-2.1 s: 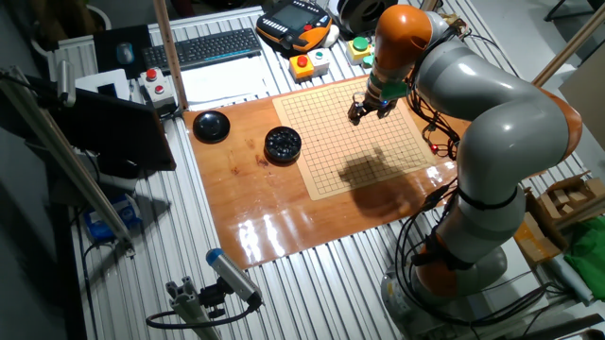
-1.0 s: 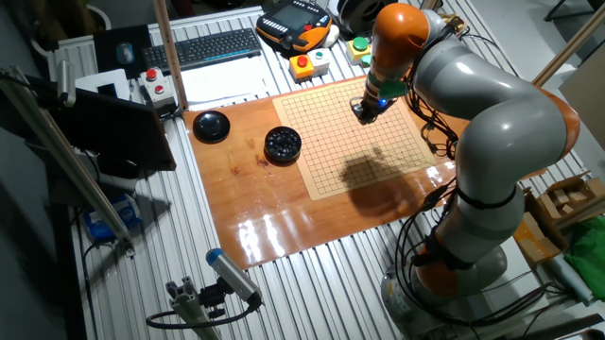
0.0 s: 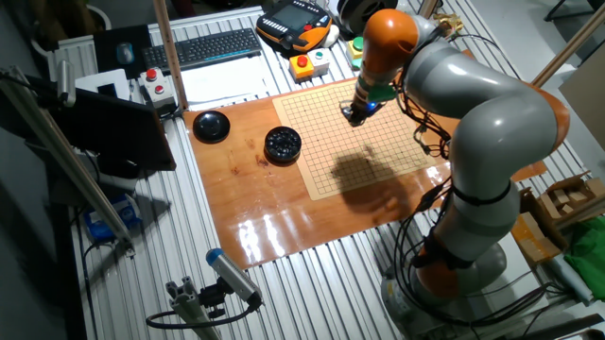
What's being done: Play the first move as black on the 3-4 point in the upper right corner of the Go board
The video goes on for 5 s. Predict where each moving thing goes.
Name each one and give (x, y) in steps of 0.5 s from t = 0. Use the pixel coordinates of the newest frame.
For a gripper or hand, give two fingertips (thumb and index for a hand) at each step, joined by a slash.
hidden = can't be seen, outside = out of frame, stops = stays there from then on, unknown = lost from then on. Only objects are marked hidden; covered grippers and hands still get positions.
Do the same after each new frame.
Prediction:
human hand: outside outside outside outside (196, 15)/(190, 17) (206, 14)/(199, 17) (211, 12)/(203, 16) (211, 12)/(204, 16) (210, 12)/(204, 16) (210, 12)/(203, 15) (224, 9)/(216, 13)
gripper: (351, 125)/(351, 125) (343, 127)/(343, 127) (339, 128)/(339, 128) (334, 132)/(334, 132) (327, 135)/(327, 135) (324, 137)/(324, 137) stops

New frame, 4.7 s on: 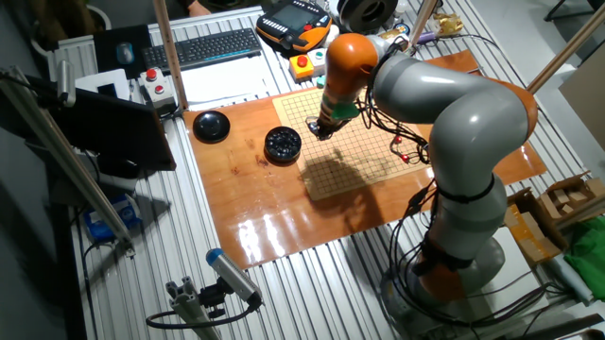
human hand: (210, 12)/(203, 15) (233, 8)/(225, 11) outside outside outside outside outside outside outside outside outside
gripper: (322, 137)/(322, 137) (317, 136)/(317, 136) (303, 134)/(303, 134) (298, 134)/(298, 134) (295, 137)/(295, 137) (291, 137)/(291, 137) (289, 136)/(289, 136) (287, 137)/(291, 136) stops

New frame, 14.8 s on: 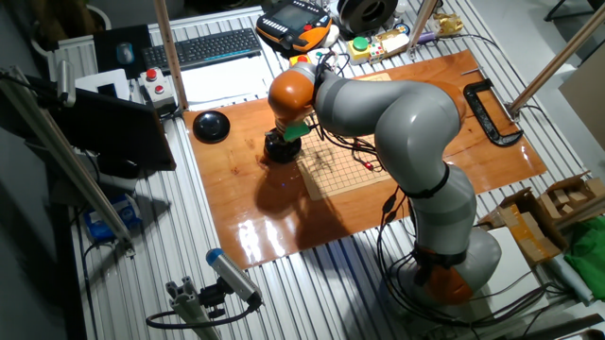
gripper: (285, 140)/(287, 139) (286, 139)/(286, 139) (287, 139)/(287, 139) (287, 138)/(287, 138) (290, 134)/(290, 134) (301, 130)/(301, 130) (312, 133)/(312, 133) (315, 140)/(315, 140) stops

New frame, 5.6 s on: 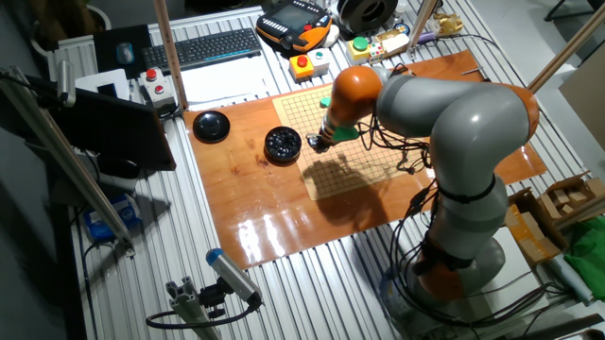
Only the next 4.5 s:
black Go stone: (320, 151) (322, 154) (326, 159) (326, 163) (326, 163) (325, 164) stops
gripper: (319, 150)/(319, 150) (323, 153)/(323, 153) (326, 158)/(326, 158) (325, 161)/(325, 161) (324, 161)/(324, 161) (324, 162)/(324, 161) (324, 162)/(324, 162) (324, 161)/(324, 161) (324, 162)/(324, 162) (326, 167)/(326, 167)

